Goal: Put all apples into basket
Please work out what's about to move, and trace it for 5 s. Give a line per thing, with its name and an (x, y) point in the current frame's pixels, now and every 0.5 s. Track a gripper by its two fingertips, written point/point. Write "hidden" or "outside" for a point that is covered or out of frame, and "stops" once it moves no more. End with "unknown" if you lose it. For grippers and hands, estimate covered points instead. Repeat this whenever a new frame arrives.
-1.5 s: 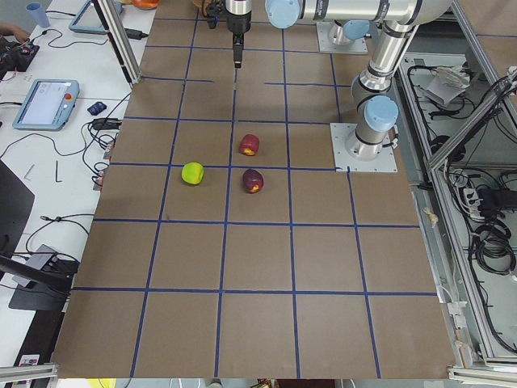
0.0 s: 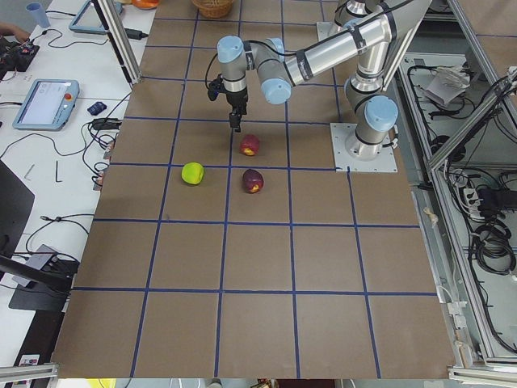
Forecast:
red-yellow apple: (250, 145) (250, 145) (250, 146) (249, 133) (246, 106) (244, 79) (243, 65) stops
robot's left gripper: (239, 131)/(244, 115) (244, 148)/(249, 132) (248, 157)/(252, 141) (246, 140)/(249, 128) (240, 84)/(241, 73) (241, 69)/(241, 57) (241, 72)/(241, 57) (233, 105)/(237, 90) (238, 153)/(244, 136) (249, 181)/(259, 163) (250, 191)/(263, 174)
robot's right gripper: outside outside outside outside outside outside outside outside outside (242, 28)/(240, 17) (237, 61)/(234, 49)

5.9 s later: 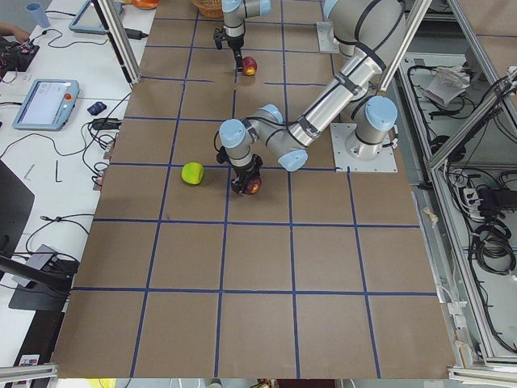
dark red apple: (251, 183) (246, 160) (244, 140) (245, 123) (247, 104) (247, 82) (247, 70) (247, 70) hidden (247, 70) (247, 70)
robot's left gripper: (244, 192)/(257, 176) (240, 183)/(251, 170) (238, 147)/(248, 135) (242, 125)/(249, 112) (245, 102)/(248, 89) (247, 80)/(247, 67) (248, 77)/(248, 62) (234, 85)/(237, 69) (219, 131)/(224, 114) (194, 163)/(205, 147) (186, 173)/(198, 157)
robot's right gripper: (242, 71)/(239, 59) (249, 72)/(246, 60) (255, 75)/(251, 64) (254, 69)/(251, 60) (232, 46)/(232, 38) (218, 12)/(219, 5) outside outside outside outside outside

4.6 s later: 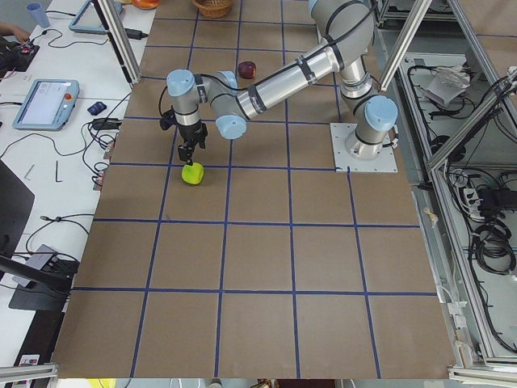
green apple: (192, 173) (192, 174) (191, 174) (191, 167) (199, 146) (207, 125) (214, 106) (216, 104) (215, 102) (215, 99) (219, 91)
robot's left gripper: (190, 166)/(202, 150) (187, 175)/(198, 159) (190, 185)/(199, 168) (188, 175)/(196, 159) (198, 139)/(205, 123) (209, 130)/(213, 113) (214, 117)/(218, 101) (217, 115)/(220, 99) (216, 112)/(220, 96) (216, 106)/(220, 90) (219, 96)/(222, 81)
robot's right gripper: outside outside outside outside outside (209, 2)/outside (220, 28)/(223, 19) (233, 53)/(236, 41) (242, 71)/(244, 59) (248, 75)/(249, 62) (246, 74)/(247, 62)

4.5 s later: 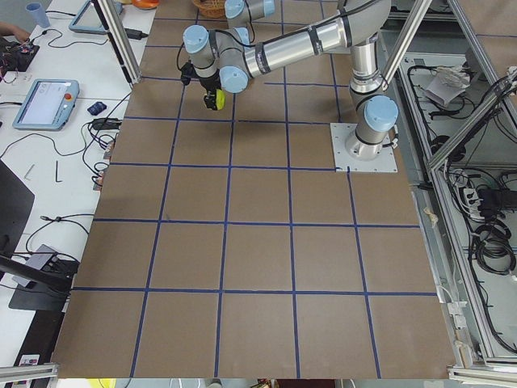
green apple: (215, 99) (218, 92) (222, 84) (227, 78) (232, 74) (238, 69) stops
robot's left gripper: (216, 107)/(220, 91) (219, 97)/(222, 81) (223, 93)/(226, 78) (230, 80)/(231, 66) (239, 73)/(239, 60) (237, 72)/(236, 59) (224, 68)/(221, 51) (226, 78)/(227, 62) (234, 67)/(237, 51) (236, 63)/(238, 47) (236, 61)/(237, 44)
robot's right gripper: (247, 75)/(249, 62) (247, 74)/(248, 62) (233, 58)/(234, 48) (221, 23)/(221, 14) outside outside outside outside outside (215, 15)/(212, 5) (225, 45)/(223, 33)

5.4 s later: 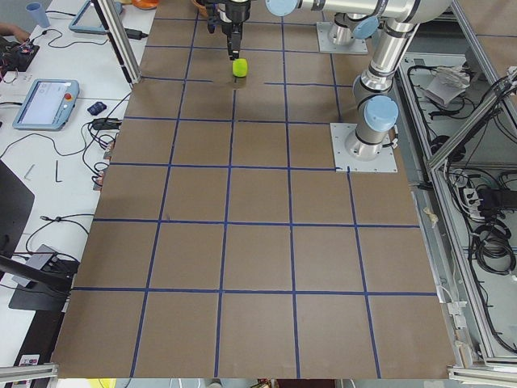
green apple: (240, 68) (240, 68) (240, 68) (240, 68) (231, 47) (224, 31) hidden hidden hidden hidden hidden
robot's right gripper: (232, 59)/(232, 47) (238, 70)/(239, 57) (238, 73)/(239, 61) (239, 75)/(240, 62) (234, 68)/(235, 57) (220, 32)/(223, 22) (219, 6)/outside outside stops

